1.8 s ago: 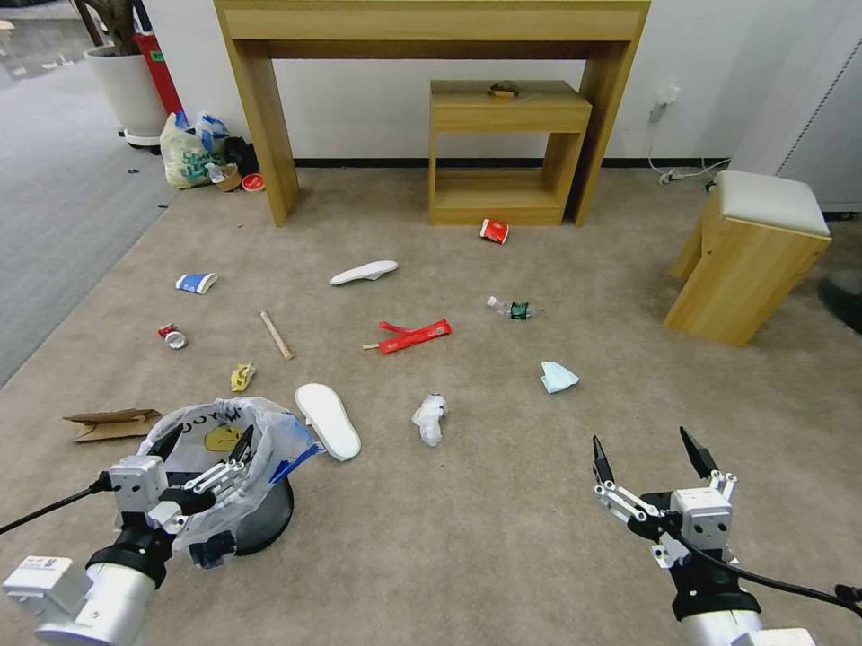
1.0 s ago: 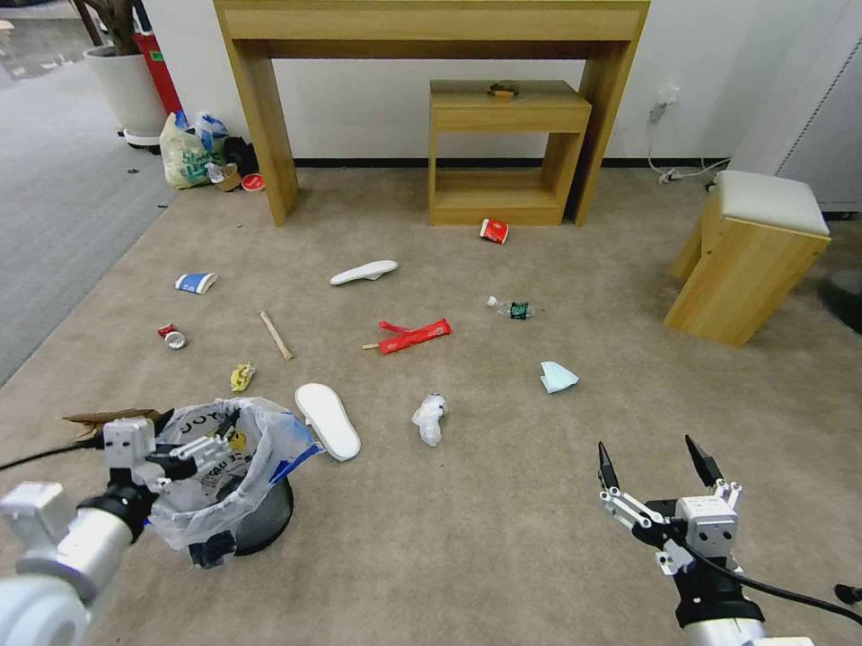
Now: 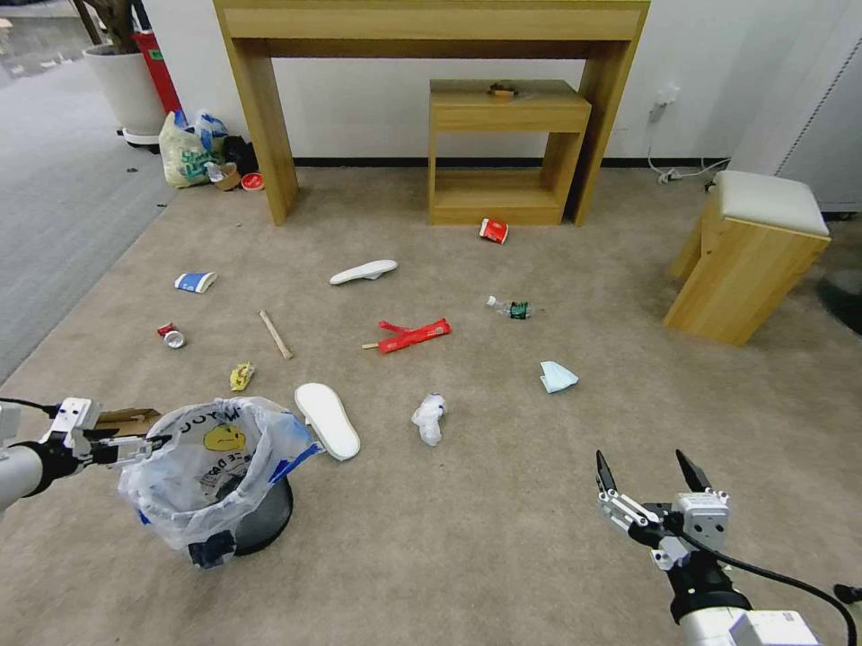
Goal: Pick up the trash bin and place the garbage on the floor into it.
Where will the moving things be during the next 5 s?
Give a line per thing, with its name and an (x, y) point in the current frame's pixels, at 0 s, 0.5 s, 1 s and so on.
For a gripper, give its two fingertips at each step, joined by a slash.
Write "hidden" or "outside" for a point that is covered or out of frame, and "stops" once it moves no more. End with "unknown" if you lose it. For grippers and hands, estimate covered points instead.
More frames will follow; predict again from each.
black trash bin with plastic liner: (222, 480) (222, 480) (222, 480) (222, 480) (222, 480) (226, 471) (231, 462) (241, 482) (252, 509) (263, 536) (268, 545)
robot's left gripper: (115, 434)/(170, 440) (123, 458)/(174, 462) (133, 459)/(183, 463) (136, 459)/(185, 461) (153, 458)/(181, 459) (168, 466)/(169, 466) (173, 449)/(173, 449) (184, 432)/(184, 432) (178, 500)/(179, 500) (192, 541)/(192, 541) (191, 545)/(191, 545)
robot's right gripper: (680, 453)/(600, 454) (676, 466)/(600, 462) (681, 474)/(605, 467) (686, 477)/(610, 468) (690, 479)/(614, 470) (690, 480)/(614, 470) (699, 475)/(621, 463) (707, 455)/(627, 443) (703, 449)/(624, 437) stops

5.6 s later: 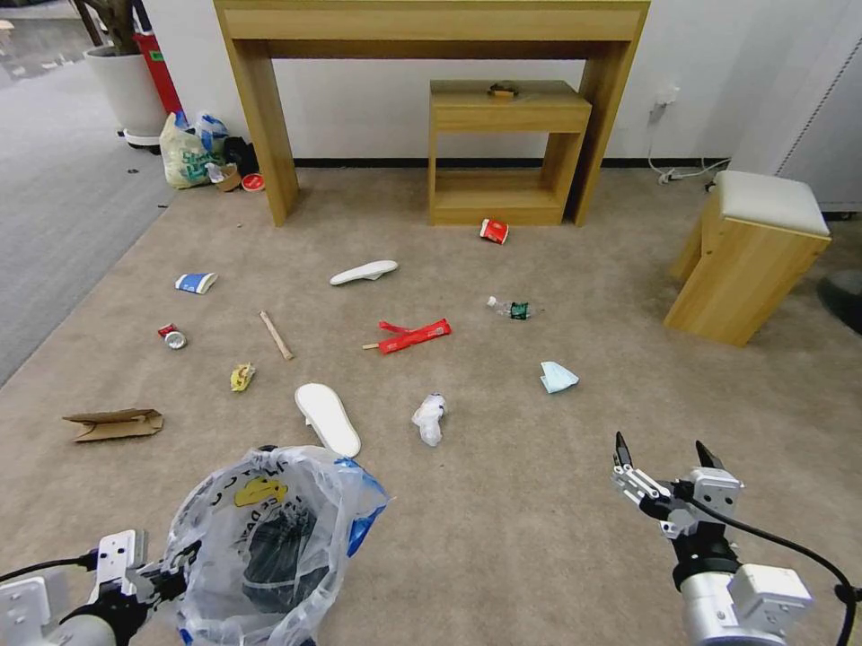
black trash bin with plastic liner: (272, 552) (277, 552) (281, 552) (286, 551) (287, 548) (292, 544) (282, 545) (279, 541) (276, 537) (272, 536) (268, 536)
crumpled white plastic bag: (430, 420) (430, 421) (432, 427) (448, 441) (474, 456) (505, 479) (524, 498) stops
white slipper: (327, 421) (327, 422) (329, 428) (341, 442) (364, 458) (391, 482) (404, 499) stops
brown cardboard piece: (116, 425) (115, 426) (114, 432) (120, 446) (136, 463) (154, 487) (158, 506) stops
robot's left gripper: (197, 548)/(198, 548) (201, 547)/(201, 547) (206, 546)/(207, 546) (211, 544)/(211, 544) (213, 541)/(213, 541) (219, 537)/(219, 537) (211, 538)/(211, 538) (214, 524)/(214, 524) (205, 524)/(205, 524) (198, 528)/(199, 528) (196, 526)/(197, 526)
robot's right gripper: (700, 445)/(620, 435) (701, 446)/(621, 437) (701, 445)/(620, 435) (702, 446)/(621, 436) (701, 449)/(621, 439) (699, 450)/(619, 442) (693, 460)/(618, 452) (641, 477)/(583, 478) (578, 482)/(533, 485) (551, 488)/(508, 487) (535, 488)/(506, 487)

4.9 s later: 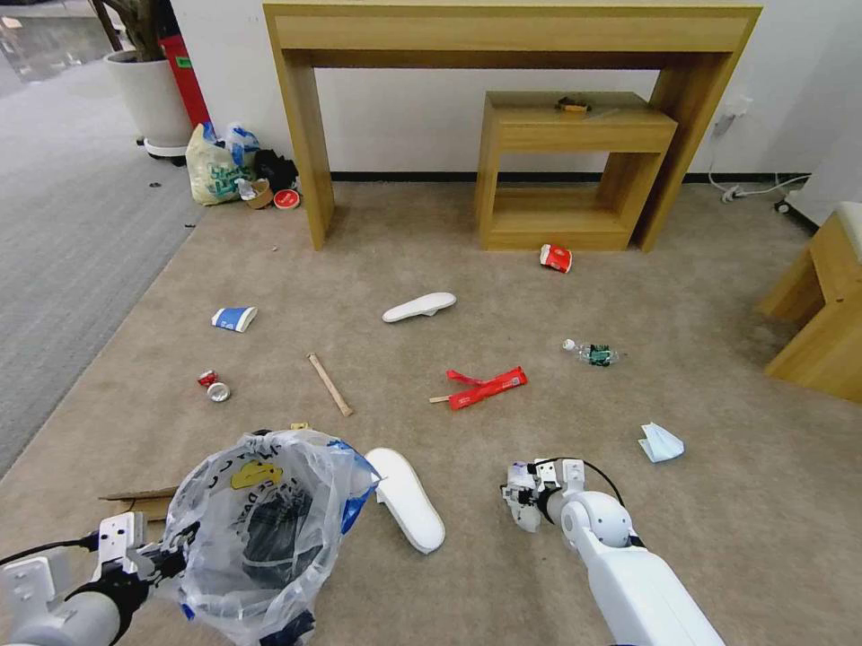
black trash bin with plastic liner: (268, 537) (269, 532) (268, 534) (263, 528) (257, 521) (252, 514) (252, 510) (250, 510) (251, 509) (254, 510) (258, 514)
crumpled white plastic bag: (524, 498) (529, 490) (533, 416) (391, 385) (269, 379) (237, 455) (240, 459) (282, 529) stops
robot's left gripper: (196, 528)/(196, 528) (199, 523)/(199, 523) (198, 524)/(199, 524) (192, 518)/(192, 518) (189, 513)/(189, 513) (192, 508)/(192, 508) (191, 505)/(192, 505) (189, 504)/(189, 504) (185, 505)/(185, 505) (188, 505)/(188, 505) (192, 508)/(192, 508)
robot's right gripper: (537, 487)/(504, 486) (531, 485)/(520, 484) (532, 416)/(531, 416) (446, 316)/(446, 316) (248, 392)/(248, 392) (236, 464)/(234, 465) (260, 450)/(225, 477) (279, 402)/(217, 443) (421, 363)/(374, 383) (480, 435)/(439, 451) (454, 463)/(419, 481)

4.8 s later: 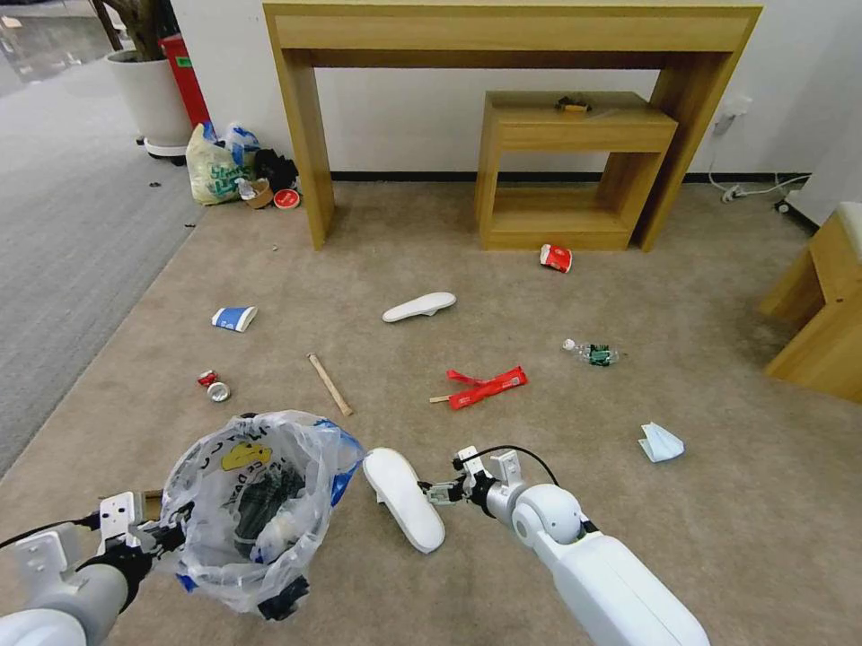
black trash bin with plastic liner: (257, 513) (260, 517) (261, 521) (262, 523) (265, 522) (267, 522) (271, 522) (271, 522) (271, 519) (274, 515) (277, 514)
white slipper: (404, 499) (404, 499) (404, 499) (404, 499) (399, 502) (388, 509) (384, 514) (396, 486) (401, 408) (336, 360) (202, 401)
robot's left gripper: (190, 507)/(190, 507) (191, 512)/(192, 512) (192, 518)/(192, 518) (192, 516)/(193, 516) (195, 517)/(196, 517) (198, 517)/(198, 517) (201, 515)/(202, 515) (202, 515)/(203, 515) (204, 510)/(205, 510) (209, 504)/(209, 503) (214, 500)/(215, 500)
robot's right gripper: (463, 464)/(424, 481) (447, 478)/(418, 502) (446, 481)/(417, 504) (434, 476)/(406, 499) (422, 486)/(394, 509) (408, 495)/(394, 505) (401, 501)/(401, 501) (409, 480)/(409, 480) (432, 401)/(432, 401) (360, 299)/(360, 299) (241, 393)/(240, 394)

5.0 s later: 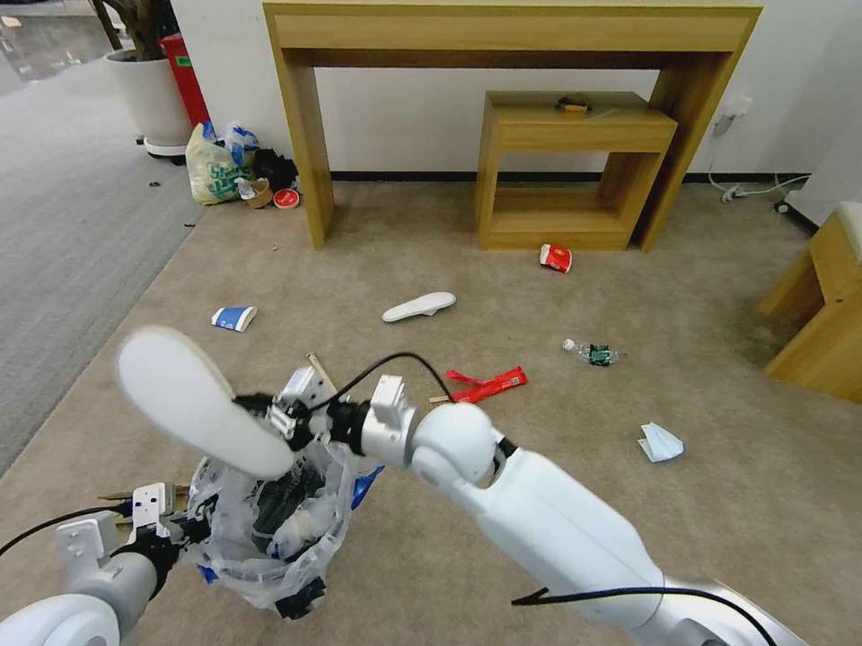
black trash bin with plastic liner: (277, 514) (276, 511) (275, 505) (273, 505) (269, 505) (265, 506) (262, 504) (262, 502) (263, 501) (246, 494) (209, 484)
white slipper: (202, 401) (216, 432) (260, 467) (303, 505) (298, 508) (293, 510) (289, 508) (288, 506) (288, 506) (273, 499) (239, 491)
brown cardboard piece: (158, 506) (158, 506) (158, 506) (158, 506) (159, 506) (160, 506) hidden hidden (312, 501) stops
robot's left gripper: (214, 500)/(215, 500) (215, 497)/(215, 497) (215, 492)/(215, 491) (214, 493)/(214, 493) (199, 502)/(200, 502) (200, 499)/(200, 499) (194, 497)/(195, 497) (195, 495)/(195, 495) (195, 493)/(195, 493) (184, 492)/(185, 492) (133, 485)/(133, 485)
robot's right gripper: (241, 393)/(240, 394) (249, 431)/(248, 432) (280, 411)/(254, 442) (334, 357)/(285, 398) (459, 359)/(412, 379) (514, 388)/(465, 408) (518, 397)/(467, 418) (514, 399)/(464, 421) (516, 400)/(466, 421) (527, 401)/(482, 411) (447, 423)/(414, 454)

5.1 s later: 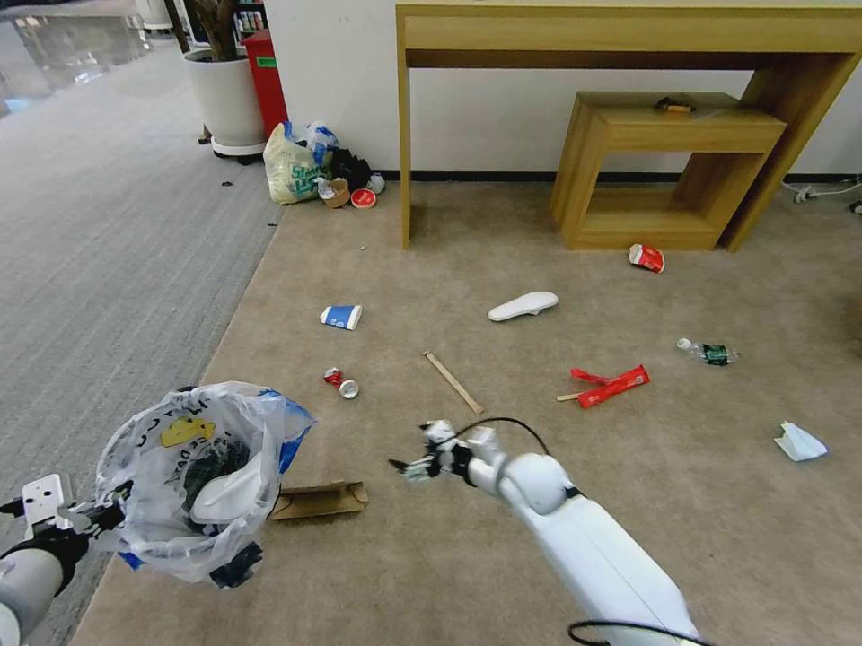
black trash bin with plastic liner: (201, 482) (205, 476) (209, 476) (213, 476) (215, 476) (214, 475) (214, 473) (217, 474) stops
white slipper: (232, 490) (237, 486) (240, 485) (244, 485) (246, 484) (246, 483) (246, 481) (249, 481) stops
brown cardboard piece: (315, 501) (315, 501) (315, 501) (315, 501) (315, 501) (315, 501) (315, 501) (315, 501) (315, 501) (314, 490) (312, 476)
robot's left gripper: (130, 486)/(130, 486) (135, 483)/(135, 483) (140, 482)/(140, 482) (144, 483)/(144, 483) (146, 480)/(147, 480) (145, 480)/(146, 480) (147, 475)/(147, 475) (151, 474)/(151, 474) stops
robot's right gripper: (428, 427)/(397, 460) (379, 448)/(359, 489) (357, 465)/(337, 504) (371, 479)/(360, 495) (364, 489)/(364, 489) (355, 484)/(355, 484) (356, 462)/(351, 477) (353, 470)/(340, 508) (378, 464)/(365, 501) (365, 472)/(360, 485) (359, 480)/(359, 480)

